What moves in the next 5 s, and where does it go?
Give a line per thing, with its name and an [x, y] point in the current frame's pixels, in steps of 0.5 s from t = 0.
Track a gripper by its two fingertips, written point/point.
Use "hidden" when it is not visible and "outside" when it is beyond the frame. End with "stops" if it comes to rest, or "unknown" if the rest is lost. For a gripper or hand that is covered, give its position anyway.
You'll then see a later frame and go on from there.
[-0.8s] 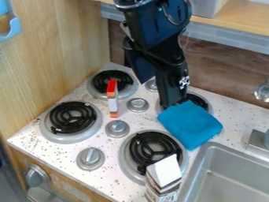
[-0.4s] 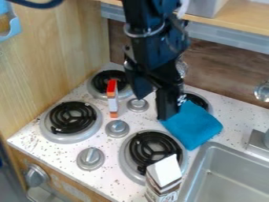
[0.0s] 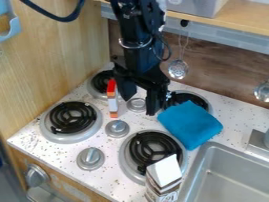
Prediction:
small orange and white box: [113, 98] [113, 98] [113, 98] [113, 98] [115, 98] [114, 98] [106, 89] [82, 105] [69, 120] [72, 133] [71, 137]
black robot gripper: [127, 100]/[151, 115] [111, 97]/[137, 108] [101, 94]/[125, 101] [103, 93]/[127, 98] [105, 95]/[125, 100] [108, 98]/[120, 102] [100, 90]/[112, 92] [75, 105]/[88, 108] [62, 120]/[75, 124] [66, 133]/[78, 138] [67, 137]/[75, 143]

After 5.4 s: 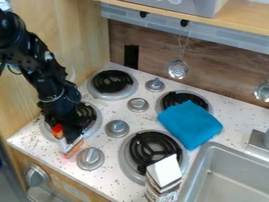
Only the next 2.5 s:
black robot gripper: [63, 136]/[71, 142] [61, 139]/[68, 145] [58, 137]/[71, 146] [51, 119]/[72, 128] [48, 92]/[71, 97] [21, 66]/[47, 74]

